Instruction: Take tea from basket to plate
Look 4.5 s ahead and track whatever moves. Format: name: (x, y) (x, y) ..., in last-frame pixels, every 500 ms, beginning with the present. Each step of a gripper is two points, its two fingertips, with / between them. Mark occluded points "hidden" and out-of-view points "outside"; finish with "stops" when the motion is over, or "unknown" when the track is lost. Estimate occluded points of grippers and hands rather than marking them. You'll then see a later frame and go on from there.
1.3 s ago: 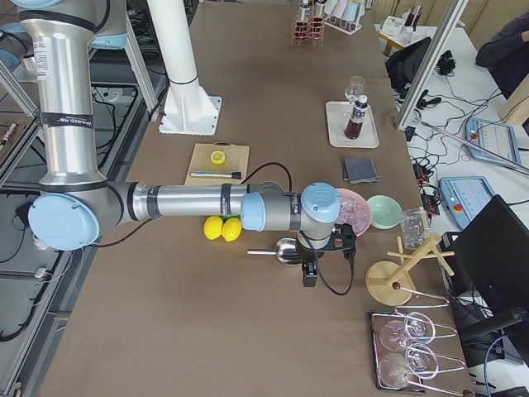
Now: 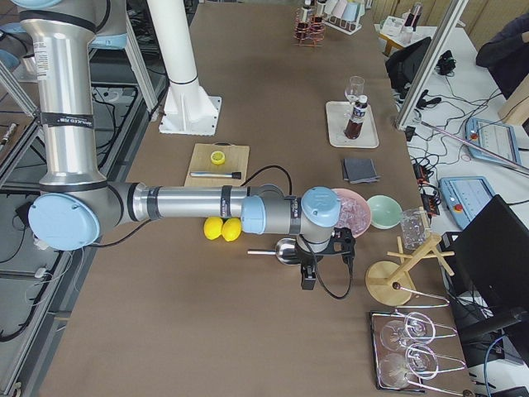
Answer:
robot's left gripper: outside outside outside outside outside outside outside outside outside/(285, 2) outside/(287, 2)

